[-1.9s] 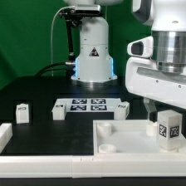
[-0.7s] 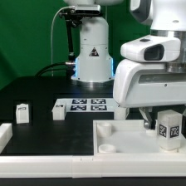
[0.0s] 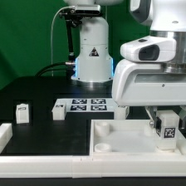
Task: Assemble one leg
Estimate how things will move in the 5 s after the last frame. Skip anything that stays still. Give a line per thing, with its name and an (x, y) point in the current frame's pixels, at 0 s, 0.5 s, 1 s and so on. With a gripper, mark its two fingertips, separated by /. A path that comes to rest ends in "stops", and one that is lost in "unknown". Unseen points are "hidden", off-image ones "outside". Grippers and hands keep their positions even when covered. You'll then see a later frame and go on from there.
gripper: (159, 128)/(175, 128) (163, 127)/(179, 130) (166, 126)/(177, 131) (159, 124)/outside (151, 127)/outside (150, 126)/(184, 126) (158, 127)/(174, 127) (158, 127)/(174, 129) (165, 125)/(176, 131) (165, 124)/(176, 132) (155, 124)/outside

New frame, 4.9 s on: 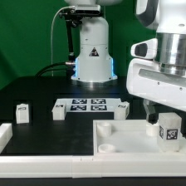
white square tabletop: (137, 140) (137, 140) (137, 140) (136, 139) (136, 139) (137, 140) (137, 140) (137, 140) (137, 140) (137, 140) (133, 137)
gripper: (155, 124)/(184, 135) (154, 124)/outside (150, 125)/outside (160, 127)/(176, 128) (160, 126)/(177, 130) (164, 125)/(174, 130) (163, 123)/(176, 133) (158, 124)/outside (153, 126)/outside (152, 127)/outside (161, 127)/(177, 128)

